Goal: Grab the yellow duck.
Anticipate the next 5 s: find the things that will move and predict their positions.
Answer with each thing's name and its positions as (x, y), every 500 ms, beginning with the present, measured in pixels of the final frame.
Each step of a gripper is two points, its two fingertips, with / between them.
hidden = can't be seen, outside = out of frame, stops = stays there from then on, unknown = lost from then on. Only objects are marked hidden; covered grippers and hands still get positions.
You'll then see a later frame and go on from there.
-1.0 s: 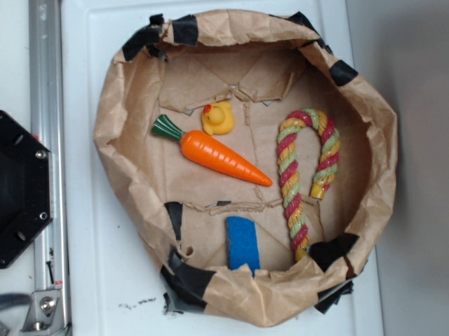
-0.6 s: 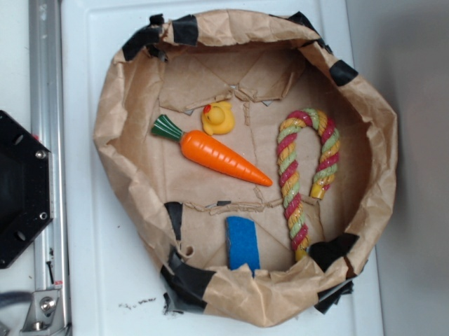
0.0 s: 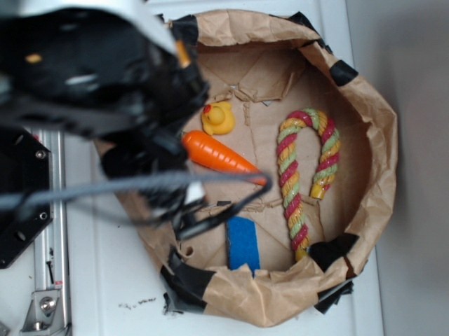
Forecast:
yellow rubber duck: (218, 118) (218, 118) (218, 118) hidden (218, 118) (218, 118) (218, 118) hidden (207, 124) (186, 135) (184, 132)
orange toy carrot: (212, 152) (212, 152) (212, 152) (212, 152) (212, 152) (212, 152) (212, 152) (212, 152) (209, 160) (202, 175) (204, 174)
robot's right gripper: (147, 95)/(183, 182) (160, 86)/(203, 165) (166, 77)/(210, 153) (213, 83)/(256, 143) (222, 92)/(260, 144) (210, 95)/(250, 144) (214, 95)/(256, 144) (230, 101)/(275, 148) (231, 101)/(273, 144) (181, 103)/(224, 145) (177, 99)/(220, 142)

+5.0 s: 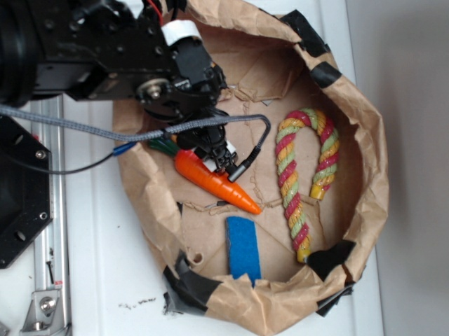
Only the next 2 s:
yellow rubber duck: (184, 132) hidden (176, 134) (166, 131) hidden
orange toy carrot: (204, 174) (201, 176) (202, 175) (213, 170) (247, 148)
blue sponge: (243, 248) (243, 248) (241, 252) (235, 260) (235, 260)
robot's right gripper: (177, 99)/(220, 142) (179, 99)/(221, 142) (176, 103)/(207, 134) (185, 85)/(214, 120) (243, 78)/(266, 121)

